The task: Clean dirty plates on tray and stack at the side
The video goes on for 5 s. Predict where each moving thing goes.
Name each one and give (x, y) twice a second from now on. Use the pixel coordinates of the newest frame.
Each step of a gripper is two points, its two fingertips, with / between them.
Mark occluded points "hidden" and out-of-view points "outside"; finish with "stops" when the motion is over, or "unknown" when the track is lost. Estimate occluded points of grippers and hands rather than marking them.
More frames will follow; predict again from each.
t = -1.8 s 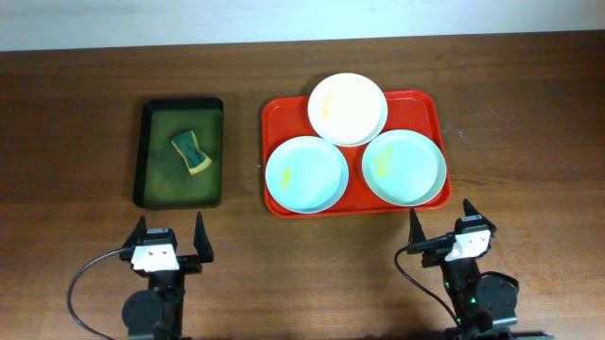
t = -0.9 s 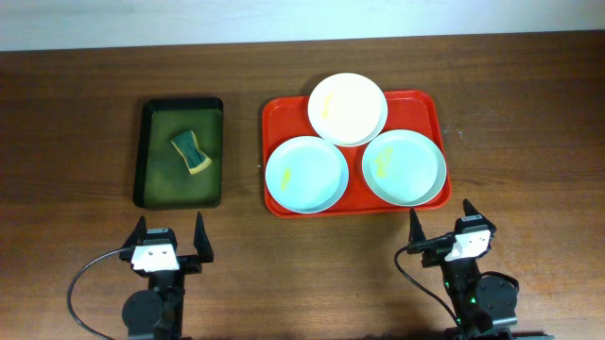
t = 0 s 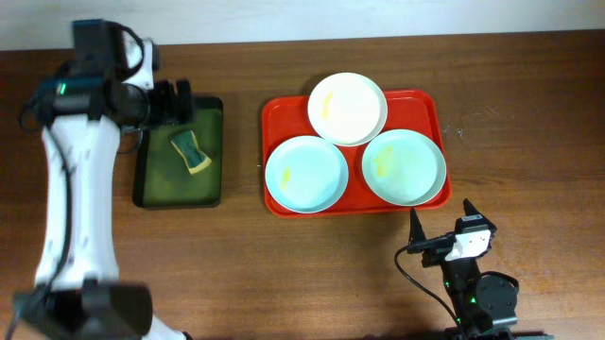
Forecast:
green and yellow sponge: (191, 152) (190, 157) (189, 162) (182, 153) (171, 134) (161, 115) (219, 134) (278, 162) (314, 182) stops
robot's left gripper: (145, 113)/(195, 104) (177, 150)/(197, 140) (173, 176)/(207, 162) (192, 174)/(192, 174) (171, 160)/(187, 156) (162, 114)/(162, 114) (154, 104)/(154, 104) (311, 183)/(314, 183) (166, 178)/(218, 162) (171, 194)/(221, 181) (174, 196)/(224, 182)
robot's right gripper: (411, 209)/(464, 198) (411, 209)/(464, 198) (411, 209)/(464, 198) (411, 209)/(464, 198) (411, 209)/(464, 198) (411, 209)/(464, 198) (411, 209)/(464, 198) (411, 209)/(464, 198) (411, 209)/(464, 198) (392, 231)/(441, 190) (335, 155)/(352, 154)

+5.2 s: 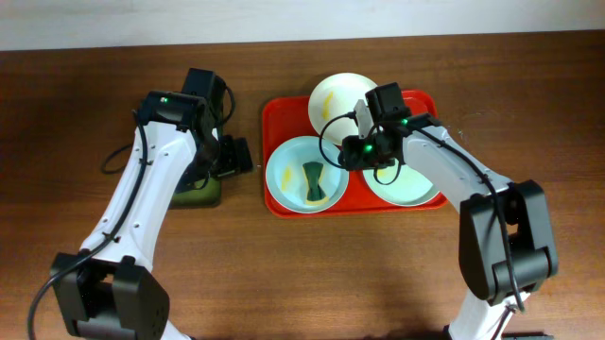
green and yellow sponge: (314, 182) (315, 182) (316, 183) (311, 179) (303, 173) (279, 171) (230, 175) (180, 180) (164, 181) (167, 180) (169, 179)
light blue plate: (306, 175) (308, 175) (308, 175) (307, 174) (306, 173) (308, 167) (314, 155) (319, 144) (408, 122) (480, 137) (492, 142)
robot's left gripper: (198, 185)/(245, 171) (264, 169)/(293, 163) (303, 179)/(324, 176) (303, 184)/(303, 184) (292, 151)/(292, 151) (266, 164)/(266, 164) (153, 173)/(153, 173) (151, 175)/(151, 175) (153, 175)/(153, 175) (157, 174)/(157, 174) (158, 174)/(158, 174)
robot's right gripper: (340, 160)/(357, 159) (349, 166)/(353, 166) (348, 167)/(353, 166) (347, 167)/(352, 167) (346, 168)/(351, 167) (345, 167)/(348, 166) (331, 118)/(332, 118) (317, 81)/(317, 80) (431, 103)/(431, 103) (543, 128)/(565, 138) (380, 87)/(407, 86)

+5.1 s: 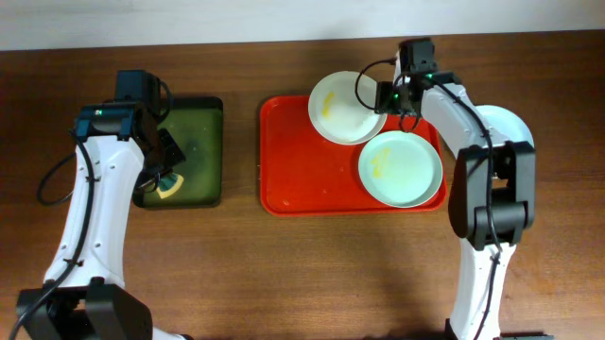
green and yellow sponge: (169, 179) (169, 179) (231, 164) (285, 153) (285, 153) (280, 161) (278, 162) (256, 156) (185, 167) stops
white plate: (348, 108) (342, 109) (321, 135) (303, 156) (302, 156) (302, 156) (300, 156) (299, 148) (315, 113) (368, 93) (449, 109)
robot's left gripper: (158, 174)/(158, 174) (159, 173)/(159, 173) (177, 166)/(177, 166) (289, 145)/(289, 145) (271, 153)/(271, 153) (295, 159)/(295, 159) (283, 134)/(283, 134) (257, 147)/(257, 147) (173, 159)/(173, 159) stops
robot's right gripper: (380, 97)/(404, 98) (375, 108)/(385, 109) (344, 147)/(344, 147) (342, 152)/(343, 152) (342, 150)/(342, 150) (341, 150)/(342, 150) (339, 150)/(339, 150) (338, 148)/(338, 148) (325, 90)/(325, 90) (327, 70)/(327, 70) (454, 100)/(454, 100)

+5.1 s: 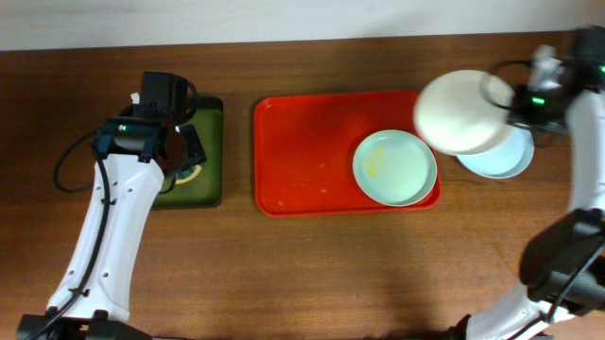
green and yellow sponge: (188, 166) (190, 166) (191, 165) (191, 165) (227, 158) (272, 150) (310, 159) (299, 173) (296, 167) (283, 164) (240, 162)
white plate: (465, 112) (482, 131) (492, 142) stops
pale green plate: (395, 168) (395, 168) (395, 168) (374, 169) (348, 170) (322, 171) (313, 171) (310, 173) (308, 173) stops
robot's left gripper: (177, 158)/(177, 158) (181, 155)/(181, 155) (182, 155)/(182, 155) (183, 155)/(183, 155) (183, 154)/(183, 154) (257, 145)/(257, 145) (310, 155)/(310, 155) (294, 155)/(294, 155) (265, 158)/(265, 158) (289, 172)/(289, 172) (188, 119)/(188, 119)
robot's right gripper: (519, 105)/(519, 105) (524, 116)/(545, 126) (418, 139)/(435, 133) (400, 152)/(420, 151) (390, 161)/(391, 161) (357, 165)/(358, 165) (353, 163)/(354, 163) (349, 165)/(350, 165) stops

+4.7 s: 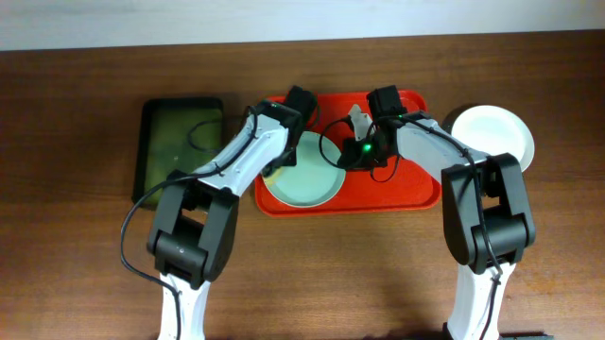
green and yellow sponge: (274, 166) (217, 159) (194, 156) stops
pale green plate: (303, 169) (305, 170) (320, 157) (342, 135) (364, 113) (492, 134) (493, 141) stops
robot's left gripper: (264, 162)/(264, 162) (178, 142)/(178, 142) (106, 170)/(152, 139) (104, 177)/(151, 146) stops
robot's right gripper: (345, 164)/(345, 164) (347, 164)/(347, 164) (352, 162)/(352, 162) (359, 59)/(360, 59) (390, 110)/(391, 110) (545, 144)/(546, 145) (537, 138)/(596, 178) (446, 219)/(502, 240) (397, 213)/(445, 199) (413, 207)/(466, 198) (415, 207)/(468, 198)

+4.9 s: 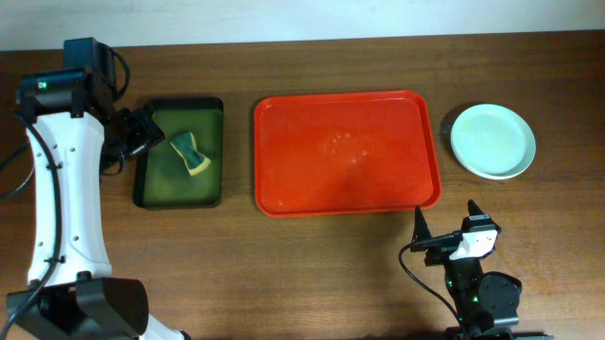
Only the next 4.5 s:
robot's left gripper: (104, 177)/(151, 146) (104, 190)/(152, 159) (141, 213)/(189, 190) (138, 222)/(188, 210) (146, 210)/(196, 204) (153, 216)/(205, 214) (144, 219)/(197, 213) stops

